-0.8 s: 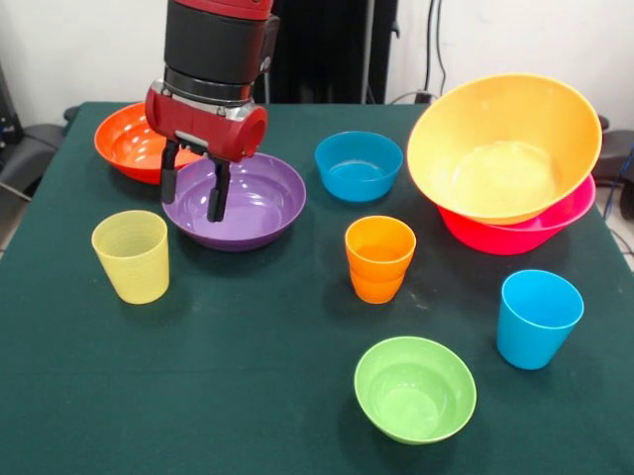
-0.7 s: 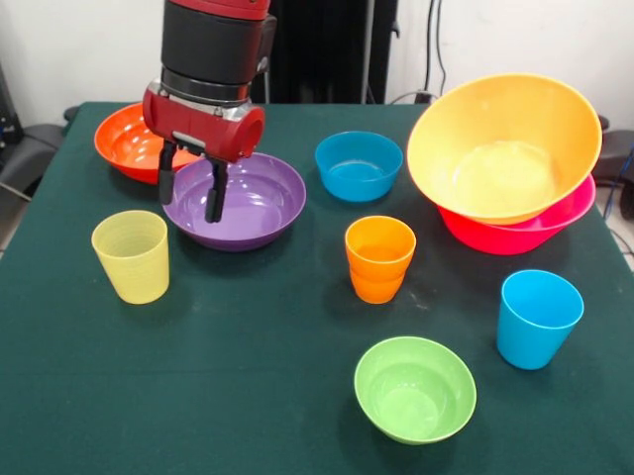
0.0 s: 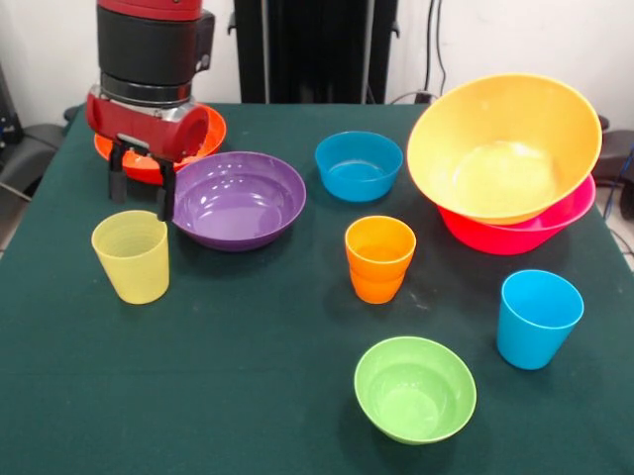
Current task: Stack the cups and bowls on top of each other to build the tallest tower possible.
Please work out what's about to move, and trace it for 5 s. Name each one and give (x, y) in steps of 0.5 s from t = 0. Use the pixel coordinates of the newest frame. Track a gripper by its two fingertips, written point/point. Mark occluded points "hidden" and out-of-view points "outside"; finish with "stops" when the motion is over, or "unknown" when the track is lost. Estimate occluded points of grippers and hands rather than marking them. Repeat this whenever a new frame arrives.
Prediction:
gripper: (164, 221)/(130, 208) (156, 218)/(122, 206) (165, 220)/(131, 208) (195, 224)/(159, 213) (227, 228)/(189, 217) (227, 227)/(189, 217) (216, 226)/(178, 215) (171, 220)/(135, 208) (170, 224)/(135, 213) (178, 229)/(143, 218) (181, 229)/(146, 218)

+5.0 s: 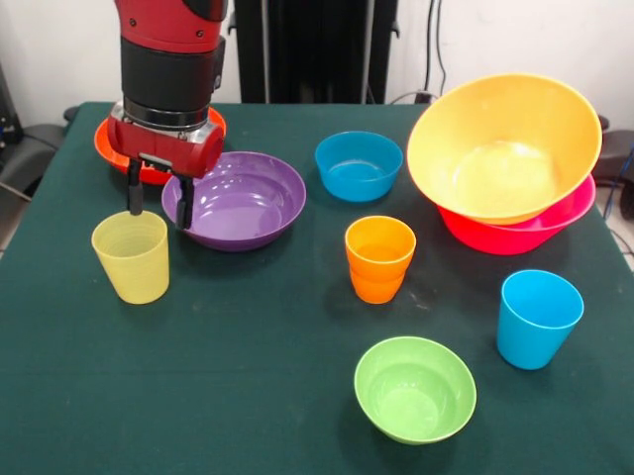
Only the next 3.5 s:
yellow cup: (132, 256) (132, 256) (134, 255) (167, 250) stops
gripper: (181, 229)/(146, 218) (193, 239)/(158, 229) (207, 272)/(173, 263) (220, 289)/(187, 282) (214, 289)/(181, 281) stops

